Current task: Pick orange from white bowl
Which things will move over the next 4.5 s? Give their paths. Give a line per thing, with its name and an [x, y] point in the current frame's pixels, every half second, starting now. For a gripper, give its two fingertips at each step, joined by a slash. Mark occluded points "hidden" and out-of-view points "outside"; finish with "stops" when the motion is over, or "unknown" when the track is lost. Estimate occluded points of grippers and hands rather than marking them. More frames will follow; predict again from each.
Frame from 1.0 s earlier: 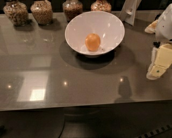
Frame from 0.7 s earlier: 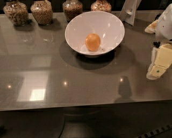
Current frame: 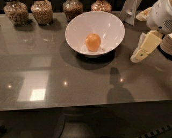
robot gripper: [133, 60]/[137, 17] [123, 54]/[128, 15] [113, 49]/[120, 13] [104, 45]/[112, 14] [97, 45]/[105, 20] [94, 46]/[100, 27] [92, 48]/[97, 31] [89, 50]/[93, 34] [89, 50]/[91, 36] [89, 50]/[90, 37]

